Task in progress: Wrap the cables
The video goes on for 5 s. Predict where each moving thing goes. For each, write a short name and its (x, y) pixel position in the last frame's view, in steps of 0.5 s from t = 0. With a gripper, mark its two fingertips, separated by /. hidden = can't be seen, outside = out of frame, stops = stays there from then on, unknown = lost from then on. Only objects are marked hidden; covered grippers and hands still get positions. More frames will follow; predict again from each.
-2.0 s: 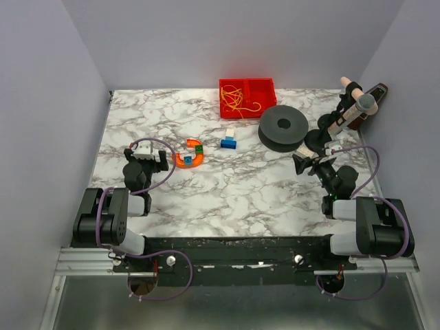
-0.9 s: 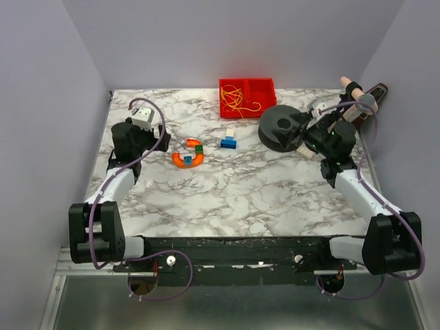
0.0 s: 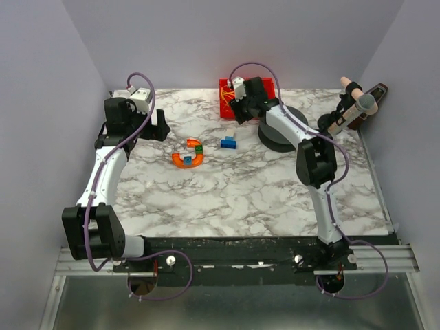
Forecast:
yellow cable: (236, 101) (236, 101) (236, 101) (236, 101) (236, 100) (246, 87) (262, 175) (220, 168) (209, 144) (213, 135) (212, 135)
robot's left gripper: (149, 124)/(170, 128) (150, 125)/(171, 129) (152, 126)/(172, 131) (152, 126)/(172, 131) (150, 122)/(171, 128) (149, 110)/(171, 122) (163, 105)/(183, 124) (173, 105)/(190, 126) (185, 117)/(202, 133) (186, 123)/(204, 137) (213, 131)/(213, 131)
robot's right gripper: (235, 118)/(245, 111) (237, 116)/(244, 110) (239, 121)/(247, 116) (243, 120)/(243, 120) (243, 123)/(243, 123) (259, 36)/(259, 36) (310, 27)/(310, 27) (231, 79)/(231, 79) (224, 87)/(224, 87) (231, 68)/(231, 68) (237, 60)/(237, 60)

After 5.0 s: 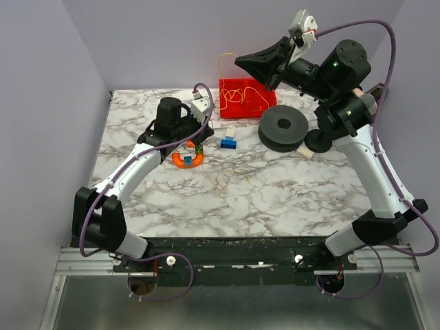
yellow cable: (214, 138) (172, 89) (165, 126) (168, 167) (168, 178) stops
robot's left gripper: (213, 132)/(214, 132) (142, 74)/(142, 74) (116, 120)/(116, 120) (139, 163)/(148, 180) (204, 141)/(211, 155) (216, 151)/(219, 161) (220, 156)/(220, 156) (208, 147)/(208, 147) stops
robot's right gripper: (236, 60)/(236, 60) (265, 69)/(265, 69) (225, 117)/(225, 117) (224, 149)/(224, 149) (225, 158)/(225, 158) (225, 162)/(225, 162) (224, 162)/(230, 149) (254, 120)/(274, 112) (261, 129)/(280, 122) (262, 136)/(280, 128) (262, 137)/(276, 130)

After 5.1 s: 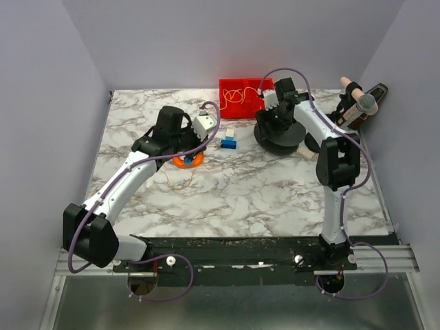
dark grey spool: (280, 131) (260, 141) (251, 150) (248, 143) (249, 139) (257, 145) (262, 153) (256, 141) (249, 144) (240, 144) (230, 152)
robot's left gripper: (206, 148)/(206, 148) (207, 147)/(207, 147) (215, 157)/(215, 157) (224, 155)/(224, 155) (223, 153)/(223, 153) (228, 150)/(228, 150) (230, 158)/(230, 158) (231, 144)/(231, 144) (229, 143)/(229, 143) (225, 143)/(225, 143) (212, 142)/(212, 142)
robot's right gripper: (260, 137)/(274, 130) (245, 176)/(251, 161) (238, 160)/(249, 147) (229, 142)/(243, 142) (229, 134)/(246, 134) (237, 146)/(255, 143) (239, 155)/(257, 151) (238, 134)/(255, 137) (239, 133)/(248, 142) (237, 132)/(243, 142) (226, 147)/(229, 155)

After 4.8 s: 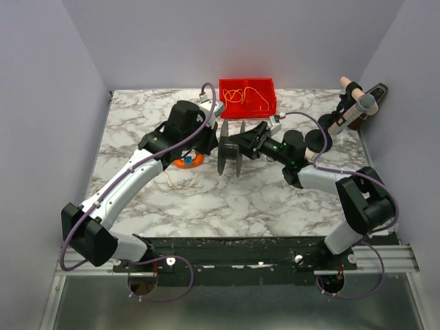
yellow cable: (171, 181) (169, 182) (169, 182) (169, 183) (170, 183) (171, 183) (172, 183) (172, 182) (173, 182) (173, 182) (180, 192)
dark grey spool: (231, 148) (230, 159) (230, 165) (232, 165) (235, 165) (237, 165) (237, 163) (236, 161) (235, 158) (234, 155) (234, 151)
robot's left gripper: (218, 144)/(218, 144) (206, 148)/(206, 148) (208, 149)/(208, 149) (212, 151)/(212, 151) (214, 152)/(214, 152) (216, 155)/(216, 155) (219, 154)/(219, 154) (222, 151)/(222, 151) (221, 147)/(221, 147) (219, 145)/(219, 145) (204, 136)/(216, 144)
robot's right gripper: (230, 138)/(233, 146) (226, 153)/(227, 161) (232, 153)/(233, 162) (234, 153)/(236, 163) (236, 153)/(242, 161) (236, 151)/(245, 159) (235, 149)/(248, 153) (243, 144)/(258, 142) (219, 170)/(227, 152) (208, 167)/(210, 163) (233, 170)/(233, 170)

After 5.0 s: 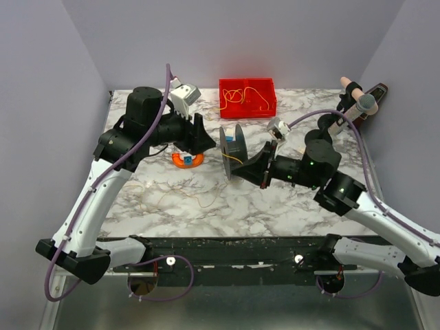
yellow cable: (180, 192) (297, 192) (268, 221) (265, 223) stops
blue and white block: (230, 135) (230, 135) (230, 135) (230, 135) (230, 135) hidden hidden hidden hidden hidden (236, 126)
robot's left gripper: (204, 136)/(217, 144) (204, 129)/(212, 147) (208, 120)/(209, 147) (207, 129)/(199, 151) (231, 142)/(215, 161) (235, 149)/(218, 164) (232, 153)/(217, 164) (229, 154)/(219, 161) (228, 149)/(221, 153) (224, 151)/(224, 151) (226, 160)/(226, 160)
robot's right gripper: (232, 170)/(232, 170) (315, 160)/(315, 160) (239, 175)/(239, 175) (231, 173)/(231, 173) (233, 167)/(233, 167) (233, 171)/(233, 171) (230, 174)/(230, 174) (231, 174)/(231, 174) (230, 171)/(230, 171) (231, 171)/(231, 171) (241, 177)/(245, 174)

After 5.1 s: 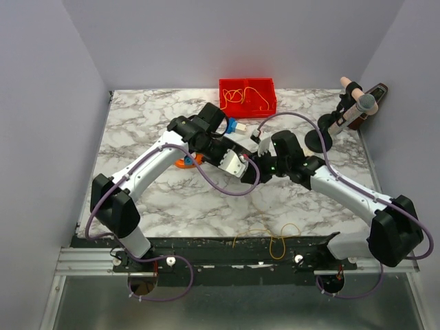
yellow cable: (265, 225) (265, 225) (266, 226) (266, 226) (265, 225) (265, 225) (265, 225) (266, 220) (262, 206) (220, 179) (225, 161)
dark grey spool: (229, 156) (227, 161) (225, 162) (226, 163) (227, 163) (228, 164) (226, 163) (223, 157) (222, 137) (208, 104) (199, 69)
robot's left gripper: (226, 163)/(226, 163) (223, 171)/(223, 171) (230, 169)/(229, 172) (229, 169)/(227, 173) (229, 162)/(226, 171) (228, 161)/(223, 175) (225, 171)/(225, 171) (223, 166)/(223, 166) (227, 139)/(227, 139) (213, 106)/(213, 106) (197, 70)/(197, 70)
robot's right gripper: (241, 179)/(246, 176) (247, 180)/(247, 180) (251, 182)/(251, 182) (247, 178)/(247, 178) (246, 182)/(246, 182) (246, 181)/(246, 181) (247, 180)/(247, 179) (251, 179)/(257, 169) (257, 176)/(269, 159) (260, 168)/(275, 150) (243, 178)/(254, 160)

